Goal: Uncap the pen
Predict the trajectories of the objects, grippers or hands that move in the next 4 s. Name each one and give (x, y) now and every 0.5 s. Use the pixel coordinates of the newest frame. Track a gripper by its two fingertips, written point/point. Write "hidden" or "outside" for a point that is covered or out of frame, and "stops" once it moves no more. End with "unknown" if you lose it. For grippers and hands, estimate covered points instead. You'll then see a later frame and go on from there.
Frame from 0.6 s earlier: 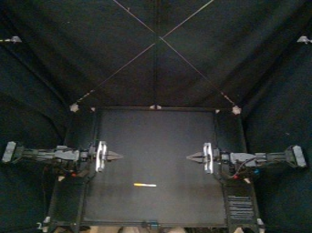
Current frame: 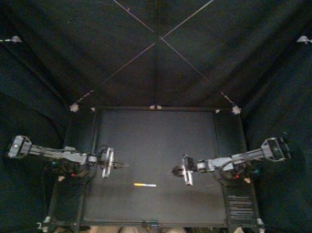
white pen with yellow cap: (145, 185) (145, 185) (145, 185) (145, 184) (146, 180) (145, 175) (143, 164) (141, 162) (140, 161)
robot's left gripper: (125, 167)/(125, 167) (127, 167)/(127, 167) (127, 166)/(127, 168) (127, 166)/(127, 168) (128, 163)/(127, 166) (130, 157)/(128, 168) (130, 155)/(129, 166) stops
robot's right gripper: (173, 178)/(173, 178) (161, 185)/(161, 179) (157, 192)/(157, 182) (156, 194)/(157, 184) (157, 192)/(158, 187) (157, 176)/(157, 171) (155, 170)/(155, 164) (153, 168)/(153, 163) (153, 168)/(153, 162)

